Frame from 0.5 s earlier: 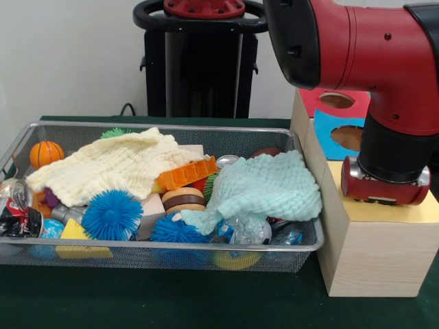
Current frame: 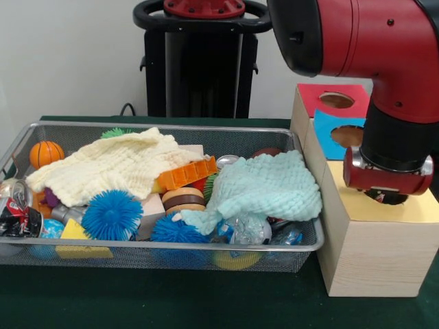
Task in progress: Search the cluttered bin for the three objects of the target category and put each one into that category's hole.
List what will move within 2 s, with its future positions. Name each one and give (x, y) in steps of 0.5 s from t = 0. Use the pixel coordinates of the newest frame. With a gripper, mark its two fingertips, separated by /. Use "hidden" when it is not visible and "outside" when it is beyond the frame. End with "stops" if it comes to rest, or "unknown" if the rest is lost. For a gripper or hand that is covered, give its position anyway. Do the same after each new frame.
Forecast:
gripper: (366, 224)/(366, 224) (376, 206)/(376, 206) (388, 185)/(388, 185) (396, 165)/(396, 165) (378, 149)/(378, 149)

